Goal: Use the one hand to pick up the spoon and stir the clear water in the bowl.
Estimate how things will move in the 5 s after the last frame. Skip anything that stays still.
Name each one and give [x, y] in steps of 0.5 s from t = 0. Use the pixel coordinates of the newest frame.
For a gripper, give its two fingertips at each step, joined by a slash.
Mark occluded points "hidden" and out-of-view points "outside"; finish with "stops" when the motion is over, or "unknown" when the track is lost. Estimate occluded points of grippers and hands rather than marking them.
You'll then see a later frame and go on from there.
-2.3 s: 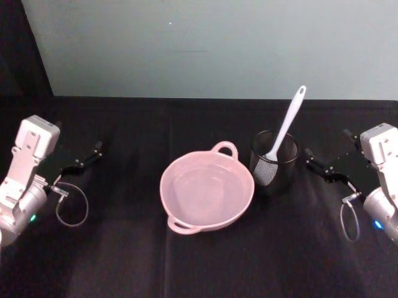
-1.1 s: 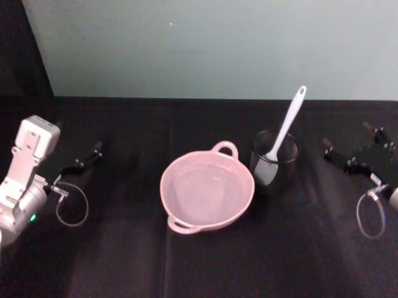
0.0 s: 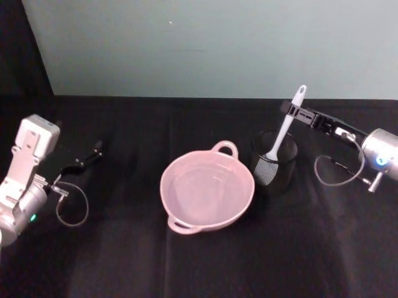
white spatula spoon: [280, 137] [280, 137] [280, 137] [280, 137] [280, 137] [286, 124] [293, 102] [282, 75] [231, 107] [219, 147] [207, 171]
robot's right gripper: [282, 107]/[305, 112] [275, 108]/[297, 112] [274, 108]/[295, 113] [277, 108]/[292, 112] [283, 110]/[288, 111] [286, 108]/[289, 108] [300, 77]/[304, 76] [286, 44]/[291, 42] [222, 90]/[225, 87] [220, 130]/[223, 126] [203, 156]/[206, 152]

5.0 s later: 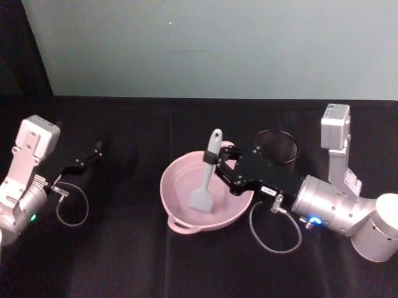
white spatula spoon: [207, 172] [205, 153] [220, 149] [205, 167] [203, 169] [212, 165] [205, 164] [209, 147] [218, 143] [203, 162] [199, 148]
robot's right gripper: [205, 156]/[207, 152] [185, 140]/[188, 136] [219, 126]/[223, 123] [205, 155]/[208, 151] [189, 127]/[192, 124] [221, 117]/[225, 114] [199, 147]/[202, 143] [189, 122]/[193, 119] [222, 116]/[226, 113] [188, 152]/[191, 148] [188, 120]/[192, 117]

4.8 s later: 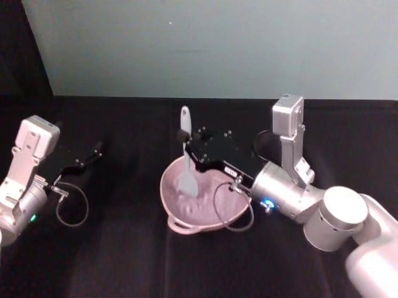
white spatula spoon: [187, 153] [224, 136] [210, 167] [194, 153] [217, 138] [200, 160] [204, 139] [213, 150] [205, 163] [218, 151] [222, 146]
robot's right gripper: [179, 134]/[183, 130] [216, 114]/[220, 111] [196, 157]/[199, 153] [183, 128]/[187, 125] [219, 118]/[223, 115] [192, 142]/[196, 139] [198, 112]/[202, 109] [207, 136]/[211, 133] [177, 137]/[181, 134] [200, 104]/[204, 101] [216, 129]/[220, 126]

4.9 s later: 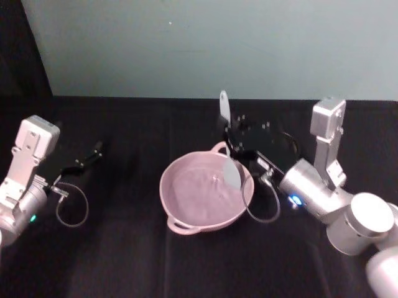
white spatula spoon: [228, 142] [200, 164] [201, 141] [200, 148] [197, 164] [193, 155] [216, 167] [224, 162] [212, 155] [195, 148] [223, 134]
robot's right gripper: [219, 120]/[223, 117] [187, 147]/[191, 144] [186, 116]/[190, 114] [217, 116]/[221, 113] [190, 147]/[194, 143] [181, 133]/[185, 130] [209, 145]/[212, 142] [223, 143]/[226, 140] [212, 134]/[216, 131] [193, 128]/[196, 125] [216, 114]/[220, 110]

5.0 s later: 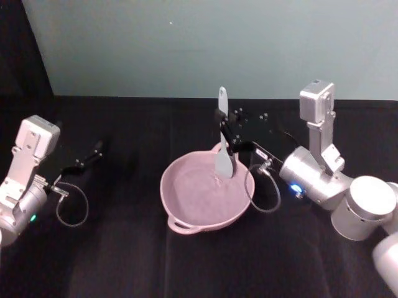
white spatula spoon: [223, 134] [203, 163] [204, 133] [200, 136] [196, 139] [206, 139] [222, 137] [218, 135] [214, 132] [228, 135] [247, 116]
robot's right gripper: [216, 114]/[220, 110] [194, 143]/[198, 140] [197, 110]/[201, 107] [218, 119]/[222, 116] [183, 137]/[187, 134] [200, 108]/[204, 105] [210, 128]/[214, 125] [180, 127]/[184, 124] [206, 109]/[210, 106] [222, 110]/[226, 107] [248, 84]/[251, 84]

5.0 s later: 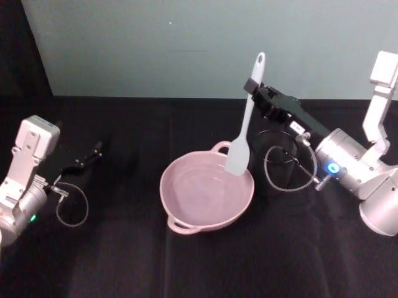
white spatula spoon: [247, 116] [262, 113] [276, 110] [287, 110] [282, 125] [279, 137] [277, 140] stops
robot's right gripper: [248, 84]/[251, 84] [281, 61]/[284, 62] [307, 59]/[310, 59] [293, 81]/[296, 82] [287, 97]/[290, 97] [283, 108]/[286, 109] [279, 111]/[283, 111] [274, 109]/[287, 110] [272, 112]/[295, 110] [288, 117]/[320, 106] [330, 120]/[368, 107]

